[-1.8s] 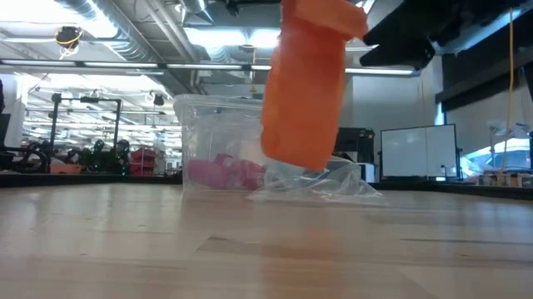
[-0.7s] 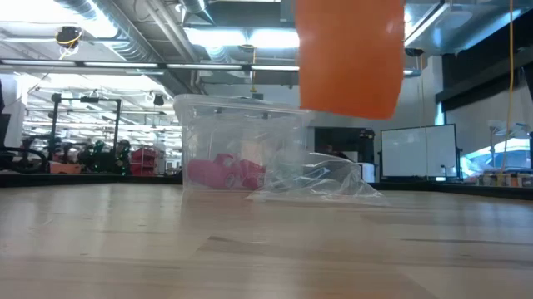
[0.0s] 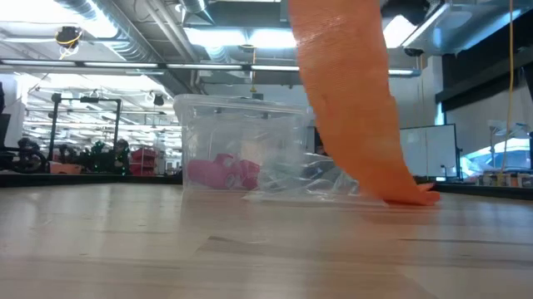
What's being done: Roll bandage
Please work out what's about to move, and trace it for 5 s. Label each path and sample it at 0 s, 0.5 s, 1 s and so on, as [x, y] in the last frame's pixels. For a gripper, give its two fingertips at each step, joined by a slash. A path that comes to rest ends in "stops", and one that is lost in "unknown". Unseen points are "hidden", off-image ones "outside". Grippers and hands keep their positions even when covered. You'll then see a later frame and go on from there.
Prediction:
orange bandage: [356, 98] [359, 99] [361, 101] [365, 100] [379, 94] [378, 49] [359, 34] [338, 56] [319, 79] [311, 110] [309, 122]
robot's left gripper: outside outside outside outside outside outside outside outside [316, 2]/[316, 2] [294, 55]/[294, 55] [291, 73]/[291, 73]
robot's right gripper: outside/[375, 16] [350, 2]/[345, 26] [331, 27]/[331, 28] [328, 9]/[328, 9] outside outside outside outside [284, 75]/[289, 87] [283, 75]/[290, 92] [283, 38]/[291, 63]

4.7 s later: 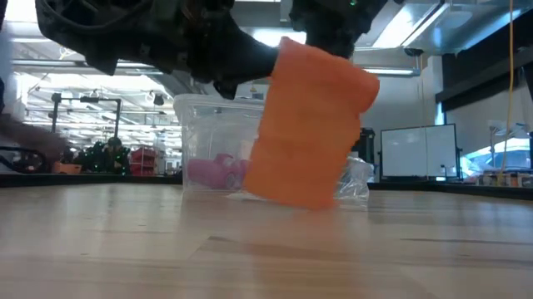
orange bandage: [308, 123] [309, 121] [310, 118] [311, 116] [314, 109] [326, 83] [321, 61] [321, 74] [321, 88] [325, 94] [331, 95]
robot's left gripper: [292, 65]/[292, 65] [291, 73]/[290, 73] [291, 73]/[291, 72] [294, 59]/[294, 59] [296, 53]/[296, 52] [294, 61]/[294, 61] [292, 41]/[292, 41] outside outside outside outside
robot's right gripper: [291, 78]/[298, 95] [289, 41]/[295, 68] [347, 10]/[341, 45] [418, 70]/[389, 88] [367, 132]/[358, 142] [376, 23]/[375, 25] outside [322, 54]/[323, 62] [365, 18]/[364, 36] [397, 8]/[378, 37] [355, 46]/[348, 64]

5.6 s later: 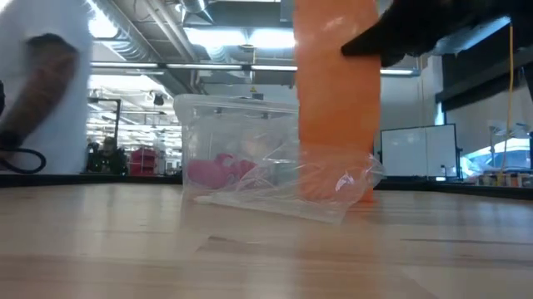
orange bandage: [338, 96] [373, 58] [332, 3] [356, 5] hidden [331, 24] [338, 48] [341, 51] [337, 55] [335, 66] [321, 42]
robot's left gripper: outside outside outside outside outside outside outside outside [288, 46]/[288, 46] outside outside
robot's right gripper: [342, 50]/[342, 52] outside outside outside outside [326, 56]/[326, 56] [339, 92]/[338, 100] [349, 80]/[344, 108] [344, 75]/[357, 102] [343, 66]/[353, 97] [314, 36]/[322, 62]

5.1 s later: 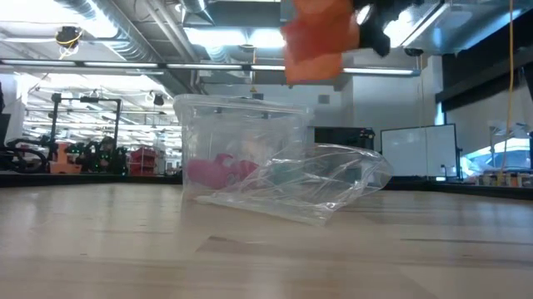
orange bandage: [318, 37] hidden hidden [302, 54] [294, 82] [291, 76] [289, 69] [295, 68] [304, 68] [331, 56] [326, 66]
robot's right gripper: [323, 23]/[329, 51] outside outside outside/[367, 16] outside/[365, 22] [333, 50]/[333, 65] [315, 72]/[311, 89] [297, 48]/[292, 66] [301, 65]/[301, 65] [327, 49]/[327, 49] [327, 65]/[327, 65]

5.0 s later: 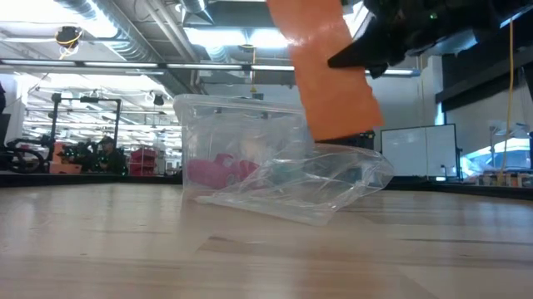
orange bandage: [326, 66] [334, 66] [290, 26] [271, 12] [287, 25] [299, 19] [308, 26] [315, 55] [312, 73] [303, 95] [299, 94]
clear plastic bag: [306, 183] [306, 183] [306, 183] [306, 183] [306, 183] [306, 183] [306, 183] [306, 183] [306, 183] [307, 183] [332, 182]
robot's left gripper: outside outside outside [238, 12]/[238, 12] [255, 49]/[255, 49] outside outside [267, 6]/[267, 6] [272, 65]/[272, 65] [265, 75]/[265, 75] outside
robot's right gripper: [327, 65]/[327, 65] [335, 62]/[335, 63] outside outside outside outside [301, 54]/[301, 55] [325, 102]/[329, 117] [315, 82]/[328, 114] [316, 73]/[330, 99] [355, 56]/[358, 88]

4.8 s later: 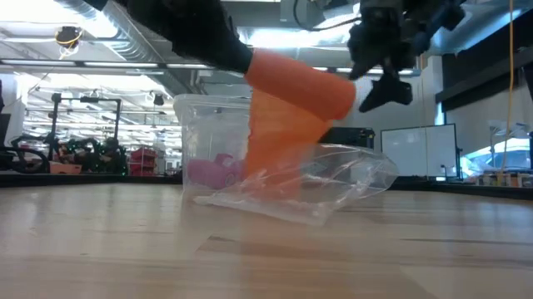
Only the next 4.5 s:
orange bandage: [293, 112] [309, 66] [307, 51] [321, 47] [326, 43] [347, 34] [356, 21] hidden [321, 9] [341, 8]
clear plastic bag: [308, 183] [369, 182] [393, 182] stops
robot's left gripper: [267, 72]/[267, 72] outside outside outside outside outside outside outside [294, 14]/[294, 14] [310, 7]/[310, 7]
robot's right gripper: [349, 79]/[359, 110] [369, 15]/[361, 49] [364, 45]/[354, 68] [352, 49]/[343, 69] [331, 62]/[327, 70] [339, 48]/[339, 49] outside outside outside outside

